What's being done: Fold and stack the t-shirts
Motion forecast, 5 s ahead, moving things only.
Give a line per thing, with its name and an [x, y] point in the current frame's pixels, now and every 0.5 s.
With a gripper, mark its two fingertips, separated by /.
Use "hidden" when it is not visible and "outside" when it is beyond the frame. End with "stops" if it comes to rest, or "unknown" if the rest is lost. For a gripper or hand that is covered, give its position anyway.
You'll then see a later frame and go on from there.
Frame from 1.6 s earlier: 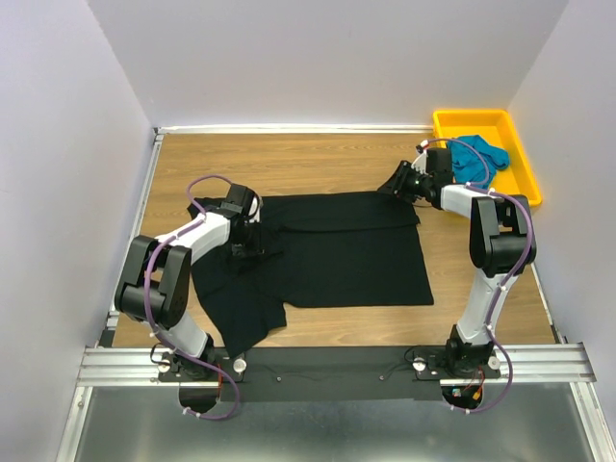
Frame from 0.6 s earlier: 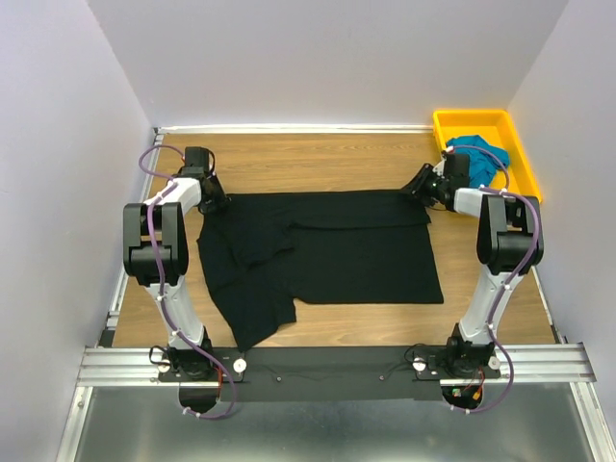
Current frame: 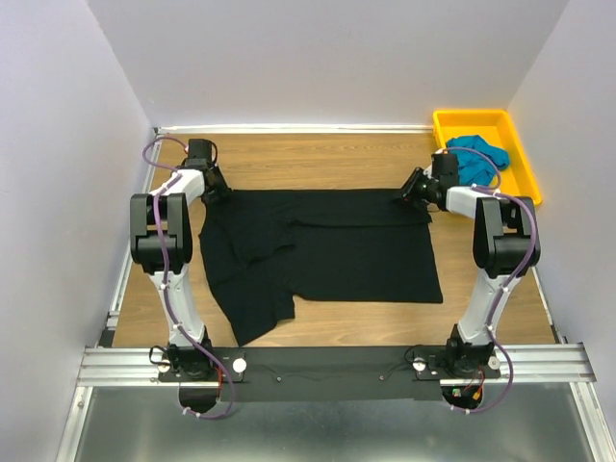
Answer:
black t-shirt: [313, 252] [315, 239] [317, 225] [318, 219] [318, 219] [318, 220] [319, 221] stops
robot's left gripper: [227, 199]/[227, 199] [231, 177]/[236, 174] [239, 206]/[253, 201] [244, 236]/[253, 233] [245, 235]/[253, 233] [246, 234]/[252, 232] [253, 233]/[256, 232] [252, 237]/[255, 236] [252, 237]/[252, 237] [254, 244]/[254, 244] [229, 229]/[250, 223]
robot's right gripper: [394, 198]/[400, 201] [395, 165]/[402, 169] [338, 180]/[348, 183] [301, 209]/[308, 212] [298, 212]/[302, 214] [300, 214]/[300, 214] [302, 214]/[302, 214] [302, 214]/[302, 214] [310, 217]/[310, 217] [311, 217]/[311, 217] [342, 202]/[355, 205]

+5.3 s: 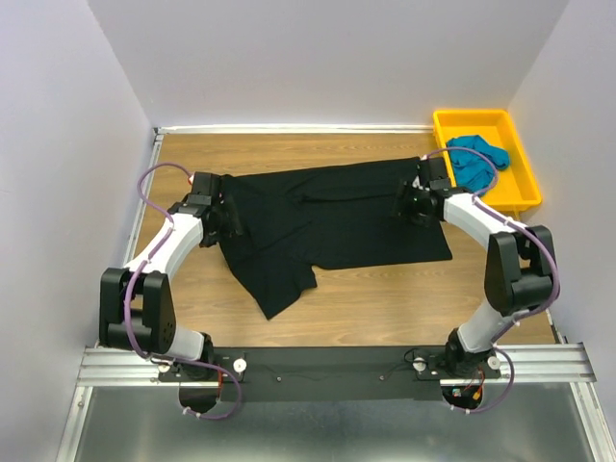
black t-shirt: [322, 224] [322, 224] [322, 224] [322, 224] [321, 225] [321, 225] [320, 224] [317, 216] [315, 207] stops
robot's left gripper: [216, 241]/[238, 235] [204, 259]/[224, 251] [215, 263]/[230, 258] [222, 265]/[231, 262] [227, 264]/[227, 264] [227, 264]/[227, 264] [226, 259]/[226, 259] [221, 235]/[221, 235] [218, 221]/[218, 221] [217, 218]/[217, 218] [219, 215]/[219, 215]
robot's right gripper: [389, 217]/[407, 222] [440, 246]/[459, 257] [444, 253]/[462, 265] [442, 257]/[460, 269] [442, 256]/[459, 268] [445, 256]/[452, 261] [448, 255]/[448, 255] [447, 227]/[447, 227] [441, 210]/[441, 210] [434, 202]/[434, 202] [430, 202]/[430, 202]

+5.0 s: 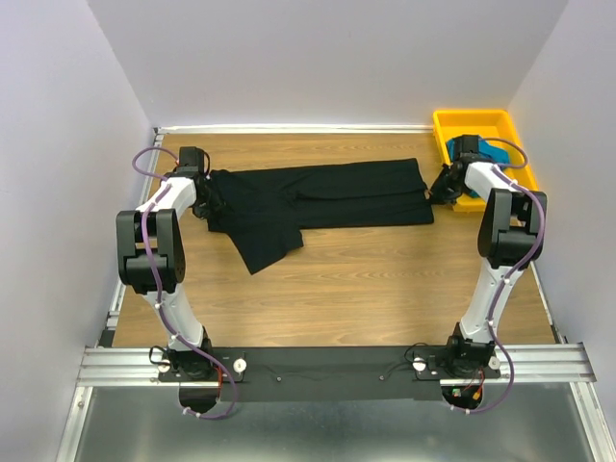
robot's left gripper: [219, 216]/[219, 216] [217, 216]/[217, 216] [199, 219]/[222, 208] [229, 261]/[249, 255] [252, 262]/[258, 261] [256, 258]/[256, 258] [245, 194]/[245, 194] [251, 169]/[251, 169] [250, 168]/[250, 168] [252, 176]/[252, 176] [242, 164]/[261, 158]
robot's right gripper: [430, 203]/[430, 203] [428, 197]/[428, 197] [394, 185]/[407, 190] [320, 223]/[330, 224] [300, 237]/[309, 238] [297, 240]/[297, 240] [286, 210]/[286, 210] [288, 195]/[288, 195] [290, 196]/[290, 196] [290, 188]/[296, 190] [316, 184]/[330, 186]

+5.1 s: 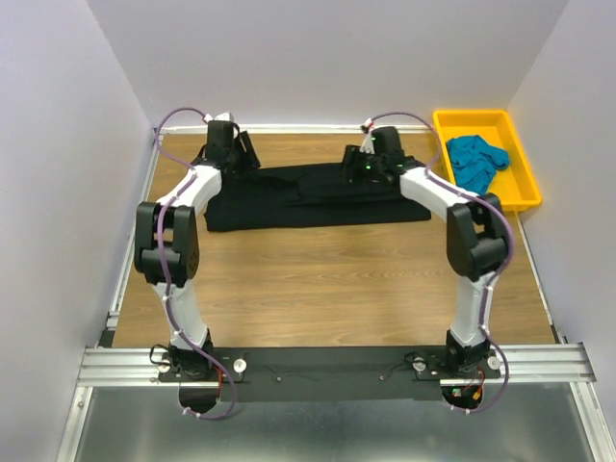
black t-shirt: [316, 195] [316, 195] [316, 195] [317, 196] [319, 200] [318, 203] [308, 208] [308, 210] [312, 211] [318, 215] [318, 215]
robot's left gripper: [238, 168]/[256, 161] [216, 209]/[216, 209] [208, 217]/[208, 217] [199, 205]/[208, 199] [216, 211]/[216, 211] [204, 226]/[204, 226] [193, 218]/[201, 213] [246, 202]/[253, 199] [257, 203]/[263, 201] [235, 182]/[256, 177] [242, 175]/[256, 171]
robot's right gripper: [331, 180]/[346, 181] [354, 205]/[362, 205] [360, 186]/[368, 186] [381, 183]/[391, 185] [412, 209]/[422, 214] [428, 224]/[437, 230] [403, 211]/[413, 216] [360, 217]/[370, 218] [369, 227]/[379, 229] [371, 199]/[381, 202] [307, 195]/[315, 198]

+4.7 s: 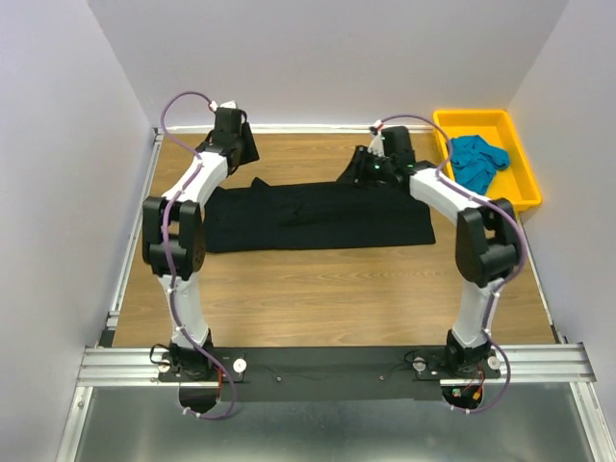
robot's left gripper: [236, 159]/[253, 155] [243, 178]/[257, 175] [251, 179]/[256, 178] [254, 179]/[254, 179] [247, 170]/[247, 170] [242, 179]/[242, 179] [239, 190]/[239, 190] [240, 187]/[240, 187] [237, 193]/[237, 193] [237, 204]/[238, 204] [225, 194]/[240, 187]
robot's right gripper: [338, 181]/[347, 184] [297, 203]/[304, 206] [292, 203]/[299, 206] [295, 204]/[295, 204] [295, 202]/[295, 202] [291, 200]/[291, 200] [294, 209]/[294, 209] [288, 212]/[288, 212] [287, 214]/[287, 214] [284, 232]/[284, 230] [275, 233]/[283, 224]

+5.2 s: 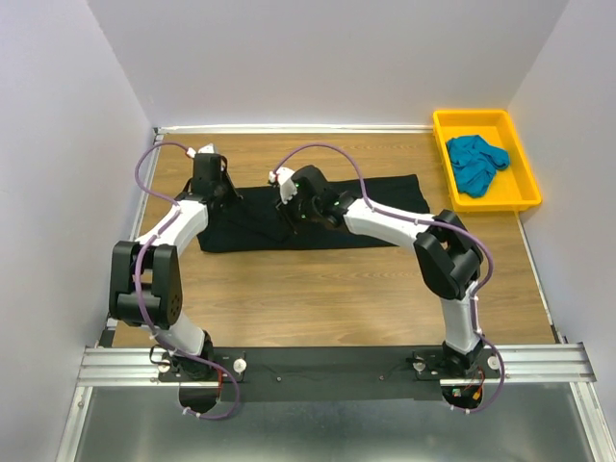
black t-shirt: [318, 216] [317, 213] [317, 212] [318, 209] [315, 221] [313, 227] [313, 227] [314, 229] [305, 228] stops
robot's left gripper: [234, 198]/[237, 196] [245, 211]/[245, 211] [227, 203]/[238, 198] [224, 228]/[229, 225] [220, 180]/[225, 178] [220, 161]/[235, 154] [267, 193]/[277, 190] [271, 183]/[281, 181] [279, 166]/[293, 166] [264, 152]/[291, 150] [253, 253]/[279, 249]
robot's right gripper: [280, 227]/[284, 223] [299, 230]/[300, 230] [330, 213]/[337, 210] [387, 228]/[396, 228] [355, 269]/[365, 266] [347, 271]/[362, 262] [354, 261]/[370, 254] [343, 279]/[358, 273] [296, 289]/[310, 285] [319, 266]/[342, 263] [363, 288]/[380, 288]

